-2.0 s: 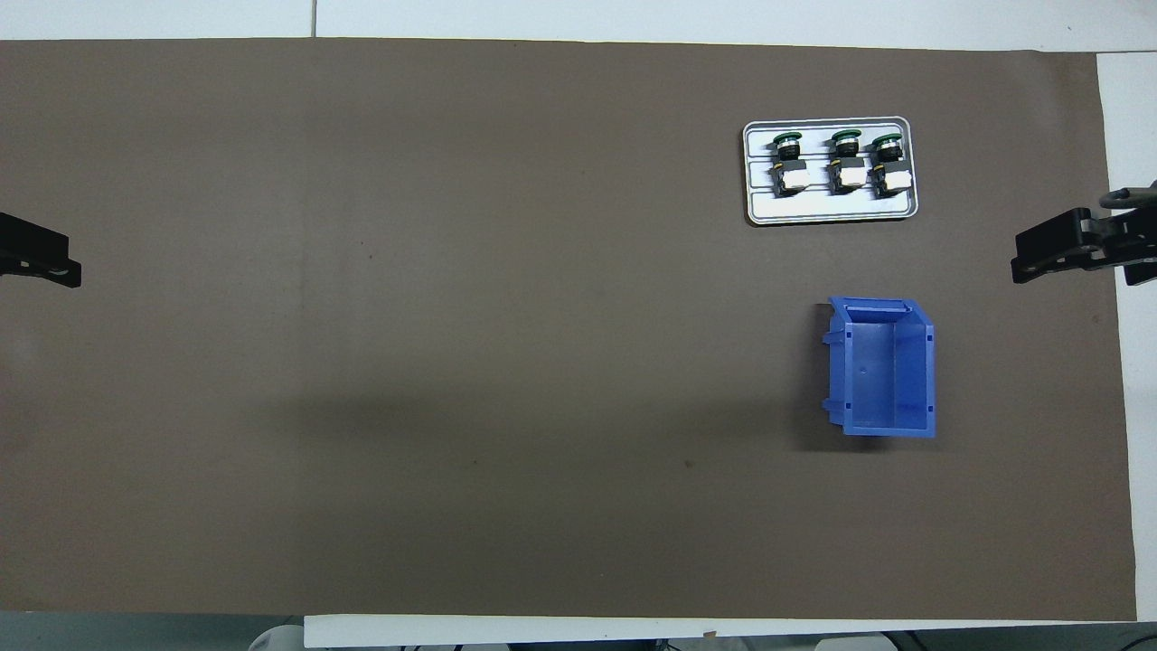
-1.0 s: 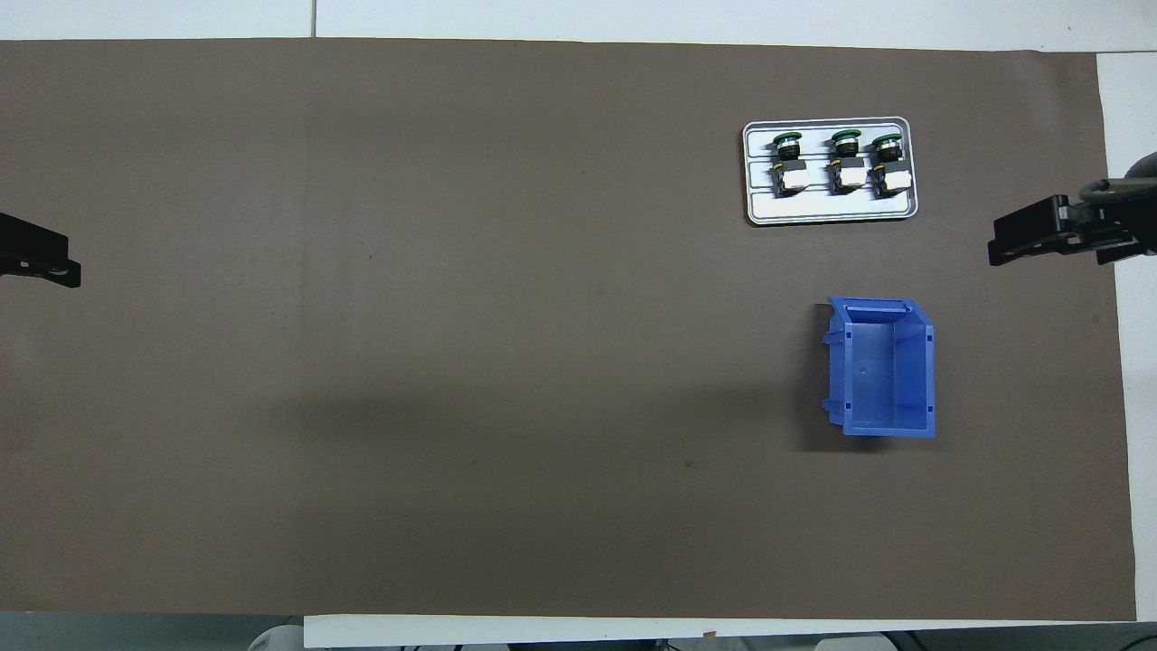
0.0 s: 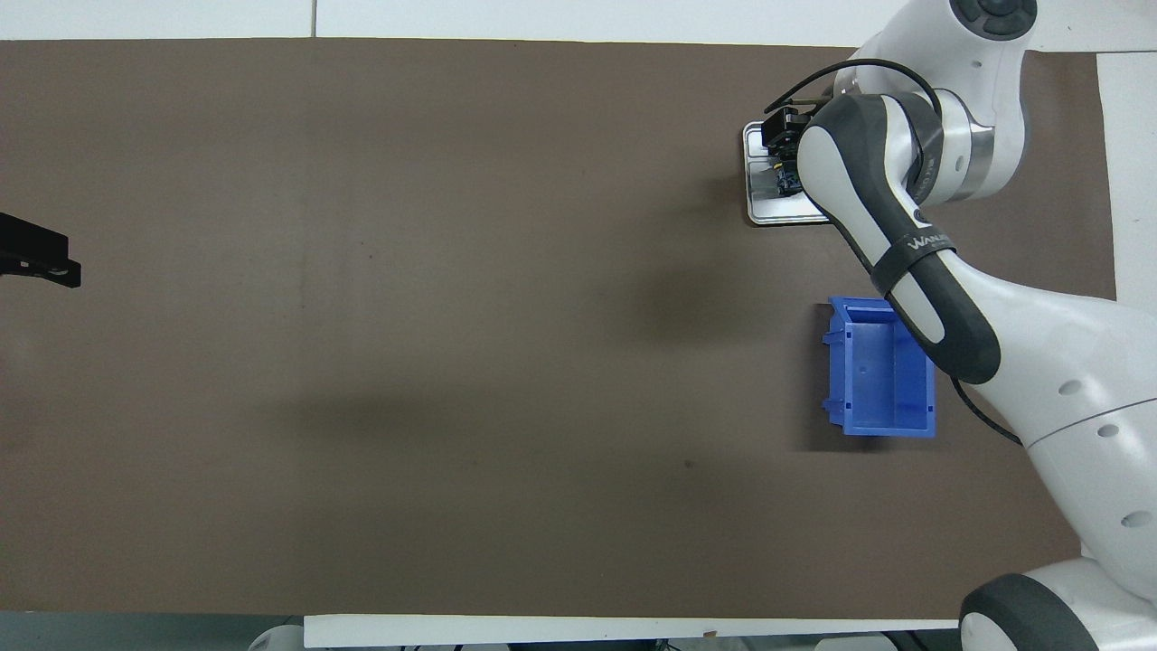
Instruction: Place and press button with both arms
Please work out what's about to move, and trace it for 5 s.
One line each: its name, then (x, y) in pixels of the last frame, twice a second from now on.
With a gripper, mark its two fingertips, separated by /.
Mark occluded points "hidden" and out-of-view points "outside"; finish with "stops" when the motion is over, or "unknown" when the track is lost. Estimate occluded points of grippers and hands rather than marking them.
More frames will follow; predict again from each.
green push button: (788, 163) hidden hidden hidden hidden hidden hidden hidden (524, 318) stops
robot's left gripper: (65, 275)/outside (65, 275)/outside (64, 275)/outside (64, 275)/outside (64, 275)/outside (67, 275)/outside (70, 275)/outside (83, 275)/outside (87, 276)/outside (87, 277)/outside (141, 284)/(47, 328)
robot's right gripper: (836, 148)/(772, 150) (821, 154)/(767, 157) (806, 164)/(771, 166) (822, 161)/(793, 163) (710, 226)/(678, 219) (594, 297)/(577, 272) (528, 322)/(522, 295) (530, 331)/(524, 303) (554, 316)/(538, 254) (745, 241)/(709, 170) (953, 249)/(875, 194)

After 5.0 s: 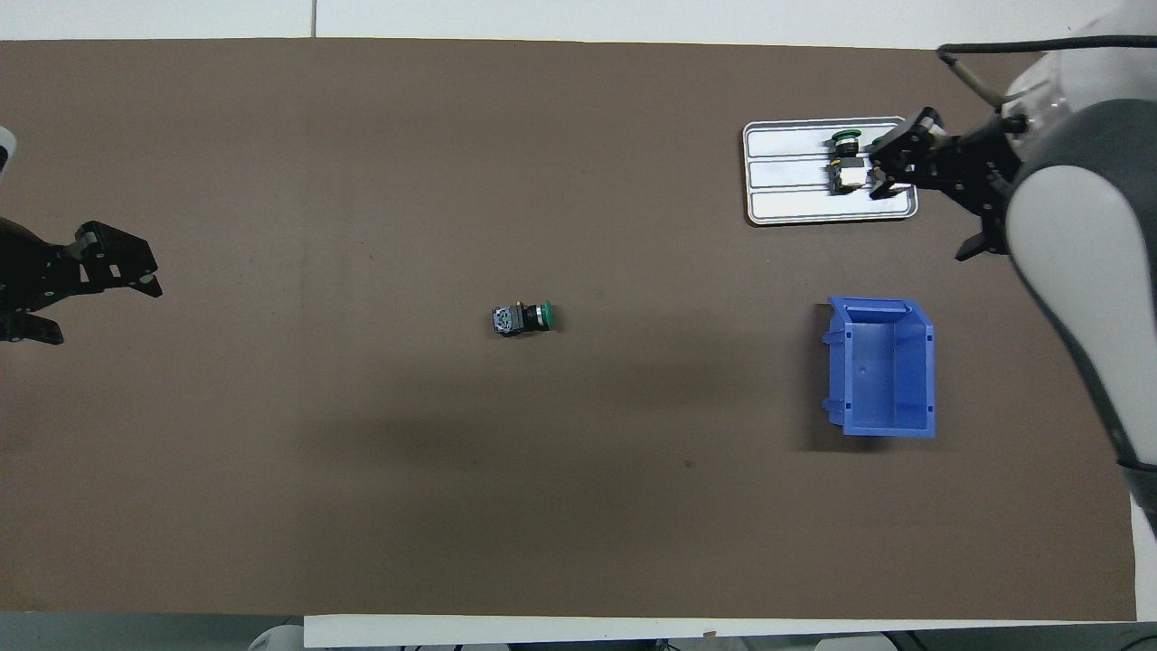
green push button: (524, 318) (524, 318) (524, 318) (524, 318) (524, 318) (524, 318) (524, 318) (524, 318) (526, 320) (519, 305) (496, 288)
robot's left gripper: (144, 285)/(50, 329) (257, 289)/(183, 348) (393, 275)/(350, 343) (463, 264)/(448, 334) (521, 280)/(514, 344) (529, 284)/(528, 346) (533, 284)/(535, 344) (532, 293)/(534, 342) (534, 307)/(535, 328) (531, 295)/(532, 317) (499, 271)/(500, 294)
robot's right gripper: (959, 250)/(880, 195) (1113, 281)/(1008, 248) (1128, 296)/(1025, 278) (1136, 284)/(1030, 275) (1149, 282)/(1044, 278) stops

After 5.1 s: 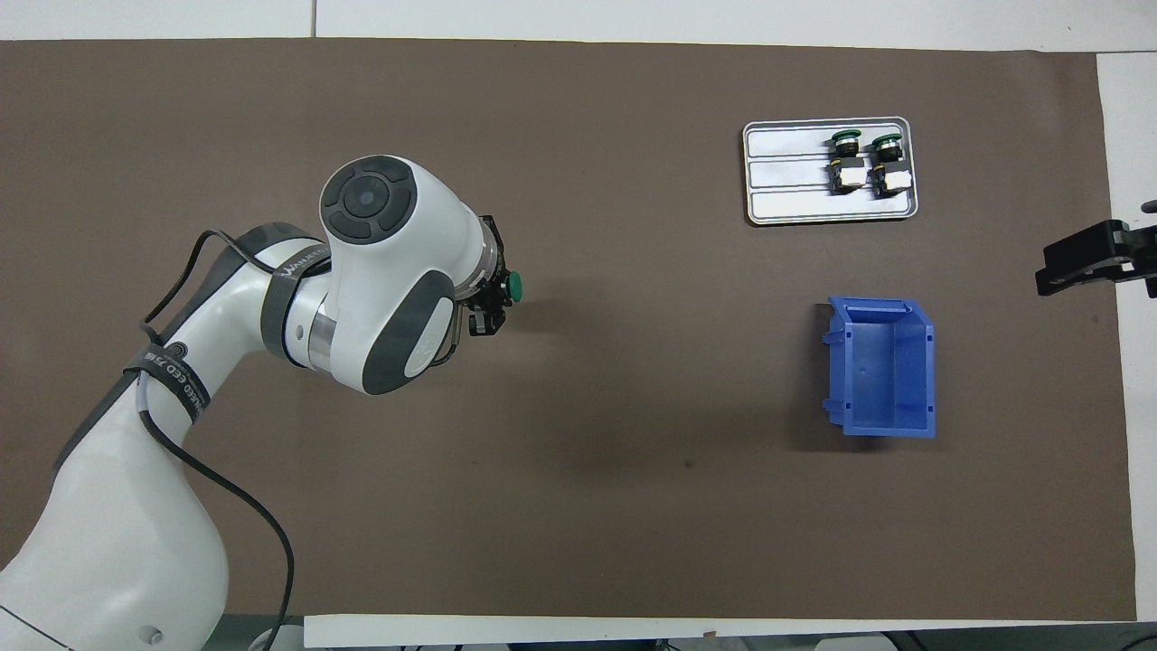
green push button: (492, 286) (498, 296) (500, 308) (497, 316) (490, 320) (494, 319) (509, 327) (518, 335) (508, 335) (505, 335) (492, 339)
robot's left gripper: (500, 275)/(501, 298) (505, 283)/(502, 306) (509, 291)/(506, 315) (498, 299)/(497, 322) (494, 305)/(495, 328) (493, 298)/(495, 321) (509, 303)/(514, 326) (523, 320)/(528, 342) (508, 316)/(514, 338) stops

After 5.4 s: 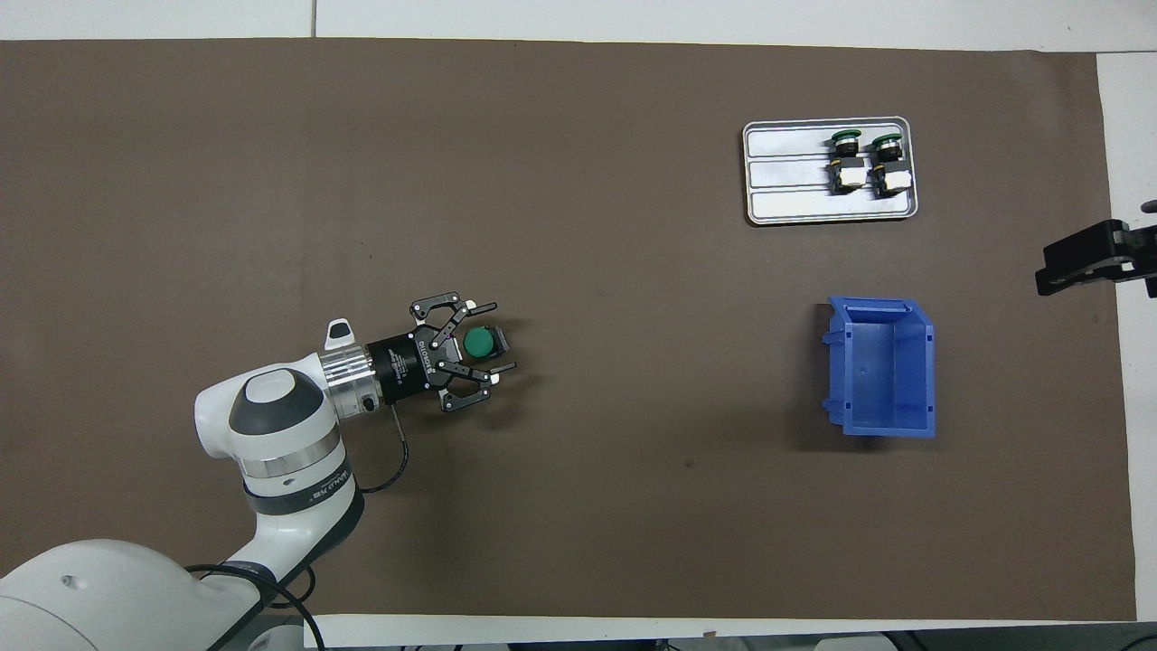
robot's left gripper: (493, 305)/(509, 355) (476, 291)/(499, 354) (468, 279)/(495, 343) (457, 270)/(479, 338) (434, 260)/(446, 332) (400, 246)/(388, 319) (408, 247)/(367, 308) (437, 261)/(377, 305) (490, 298)/(425, 317) (480, 324)/(470, 326) (490, 329)/(481, 331)

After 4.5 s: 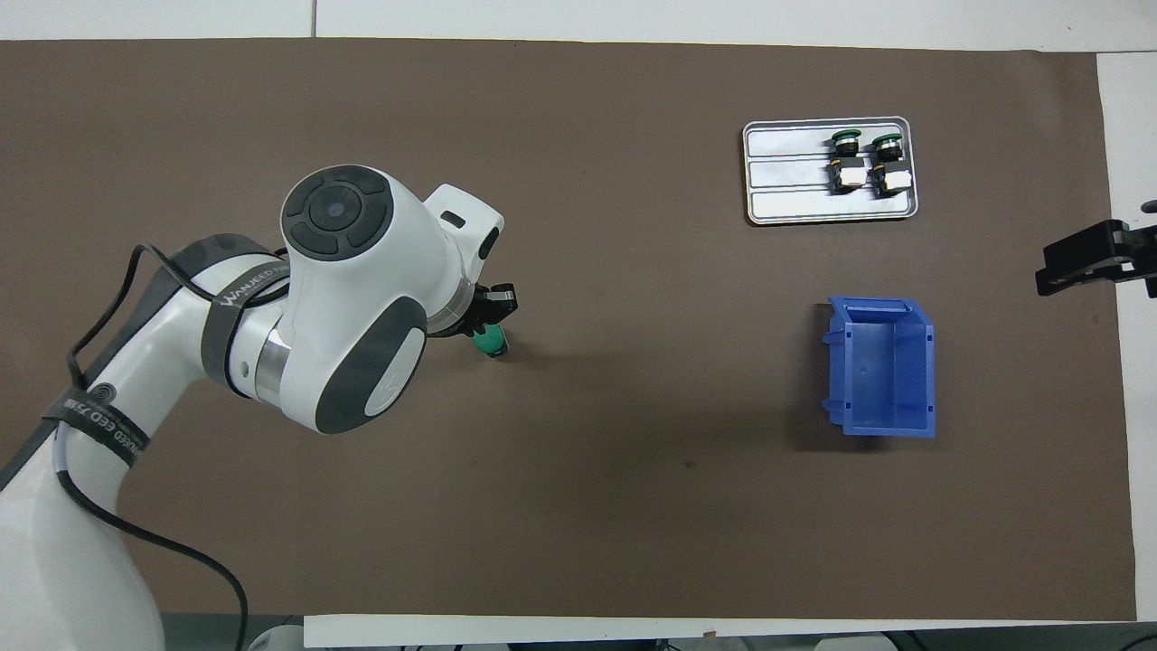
robot's left gripper: (478, 323)/(468, 325) (490, 329)/(481, 331) (484, 333)/(483, 333) (484, 333)/(483, 333) (484, 332)/(484, 332) (485, 330)/(483, 330) (455, 301)/(434, 307) (364, 270)/(290, 289) (231, 266)/(148, 282) (145, 268)/(51, 286) (93, 276)/outside
robot's right gripper: (1148, 287)/(1044, 285) (1148, 287)/(1044, 285) (1148, 287)/(1044, 285) (1148, 287)/(1044, 285) (1148, 287)/(1044, 285) (1148, 287)/(1044, 285) (1148, 288)/(1044, 286) (1066, 287)/(966, 298) (767, 272)/(676, 281) (499, 303)/(423, 309) (508, 313)/(443, 325)

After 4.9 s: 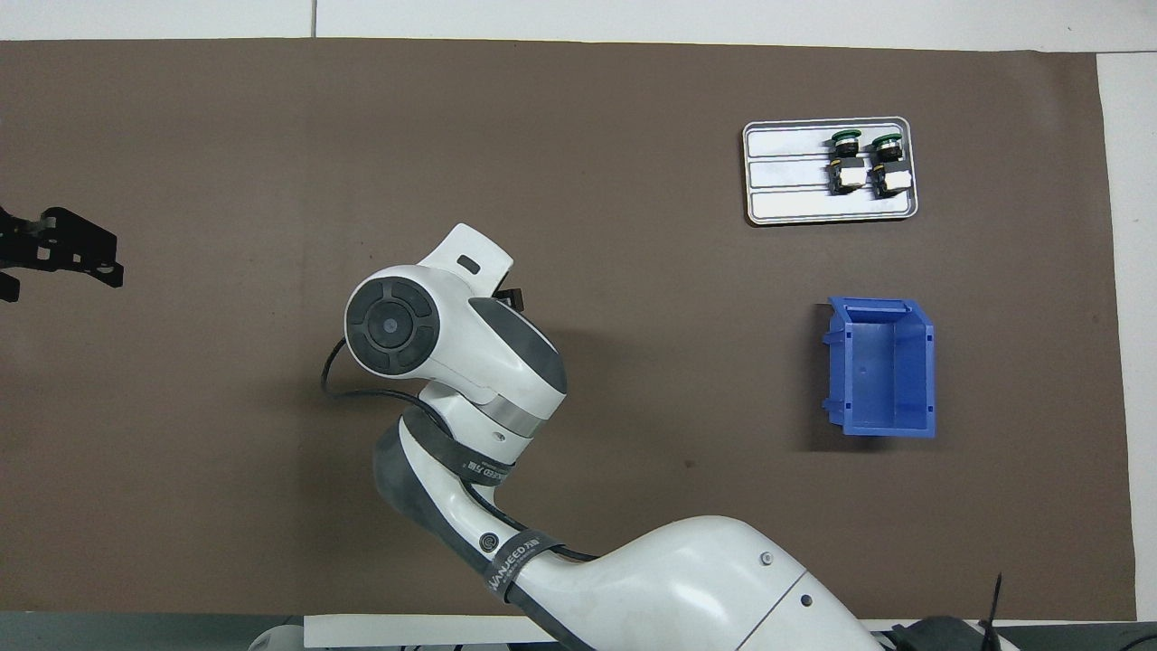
robot's left gripper: (109, 276)/(11, 290) (88, 276)/outside (91, 280)/outside (90, 280)/outside (89, 280)/outside (87, 280)/outside (87, 277)/outside (85, 276)/outside (88, 276)/outside (88, 276)/outside (88, 261)/outside
robot's right gripper: (500, 304)/(433, 315) (517, 331)/(454, 346) (504, 339)/(478, 345) (657, 224)/(628, 226) (873, 303)/(845, 304) (910, 348)/(883, 348) (896, 361)/(870, 361) (895, 367)/(870, 367) (893, 369)/(865, 369) (908, 360)/(866, 361) (1006, 307)/(923, 309)

